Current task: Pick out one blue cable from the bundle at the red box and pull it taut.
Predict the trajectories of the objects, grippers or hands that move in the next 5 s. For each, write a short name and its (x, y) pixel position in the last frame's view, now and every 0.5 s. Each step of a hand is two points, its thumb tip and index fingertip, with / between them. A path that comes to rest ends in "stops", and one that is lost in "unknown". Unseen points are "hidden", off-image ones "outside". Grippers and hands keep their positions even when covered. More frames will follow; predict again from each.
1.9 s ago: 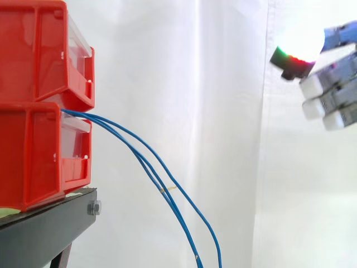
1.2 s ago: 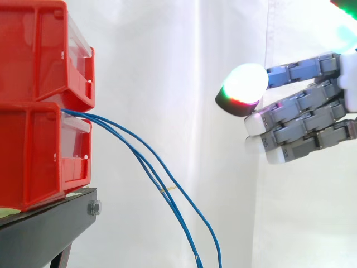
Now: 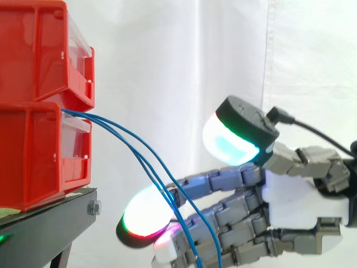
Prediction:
blue cable with small ties: (152, 175) (152, 175) (154, 175) (159, 173) (164, 168) (171, 165) (175, 162) (171, 162) (167, 166) (172, 163) (180, 154)
blue cable: (165, 168) (165, 168) (166, 168) (168, 168) (171, 166) (175, 161) (178, 159) (176, 159) (174, 161) (176, 160) (186, 156)
blue cable: (151, 178) (151, 178) (152, 177) (156, 175) (163, 170) (170, 166) (173, 165) (169, 165) (165, 169) (170, 166) (179, 155)
robot hand with glowing fingertips: (215, 140)/(142, 218) (210, 147)/(139, 228) (200, 149)/(137, 225) (190, 148)/(141, 208) (188, 147)/(151, 199) (184, 133)/(160, 190) (179, 133)/(164, 182) (177, 128)/(154, 186) (177, 131)/(150, 191) (178, 140)/(155, 186) (174, 131)/(152, 167)

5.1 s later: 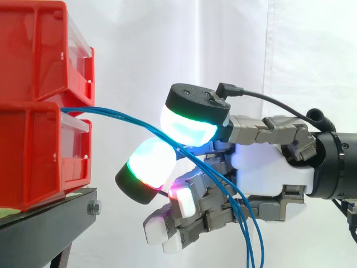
blue cable with small ties: (182, 152) (182, 151) (188, 149) (186, 144) (190, 142) (193, 140) (193, 138) (193, 136) (194, 132) (198, 123) (197, 128)
blue cable: (189, 155) (189, 154) (192, 148) (192, 145) (195, 143) (197, 141) (197, 140) stops
blue cable: (181, 153) (182, 152) (186, 150) (188, 146) (191, 143) (192, 141) (191, 139) (189, 136) (188, 133) (187, 130) (190, 134)
robot hand with glowing fingertips: (173, 128)/(151, 162) (173, 127)/(151, 160) (181, 99)/(151, 156) (182, 119)/(154, 147) (185, 114)/(156, 145) (187, 108)/(158, 143) (186, 109)/(160, 141) (185, 111)/(161, 139) (189, 116)/(160, 134) (202, 126)/(157, 125) (197, 99)/(152, 129)

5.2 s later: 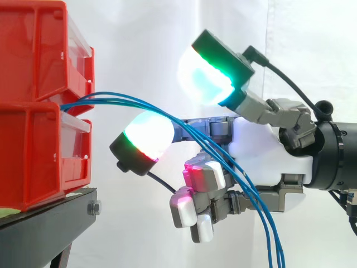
blue cable with small ties: (195, 135) (196, 131) (200, 121) (203, 115) (201, 125) (201, 128) (198, 133) (199, 134) (201, 135) stops
blue cable: (196, 137) (196, 135) (196, 134) (192, 144) (184, 153) stops
blue cable: (192, 137) (196, 135) (194, 139) (174, 157) (145, 171) (139, 176) (129, 179) (128, 180) stops
robot hand with glowing fingertips: (190, 79)/(150, 133) (180, 102)/(154, 129) (191, 112)/(162, 121) (197, 102)/(163, 117) (183, 77)/(158, 124) (171, 96)/(158, 126) (174, 102)/(156, 130) (172, 88)/(156, 132) (171, 91)/(157, 134) (168, 106)/(158, 135) (170, 103)/(157, 136)

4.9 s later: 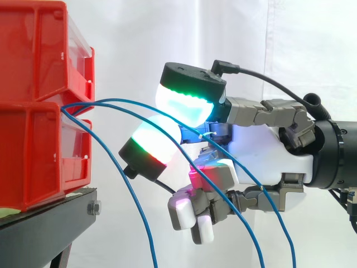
blue cable with small ties: (203, 136) (201, 137) (202, 138) (209, 130) (216, 121) (220, 122) (218, 138) (217, 147) (220, 133) (222, 104) (222, 105)
blue cable: (185, 154) (185, 153) (185, 153) (198, 144) (211, 136) (212, 135) (196, 147) (188, 155) (187, 155) (184, 155) (184, 155)
robot hand with glowing fingertips: (168, 106)/(158, 136) (178, 92)/(156, 136) (173, 107)/(156, 136) (179, 98)/(161, 124) (184, 90)/(166, 113) (190, 93)/(172, 116) (199, 113)/(181, 139) (225, 136)/(209, 165) (259, 139)/(245, 168) (264, 111)/(250, 138) (265, 111)/(250, 138)

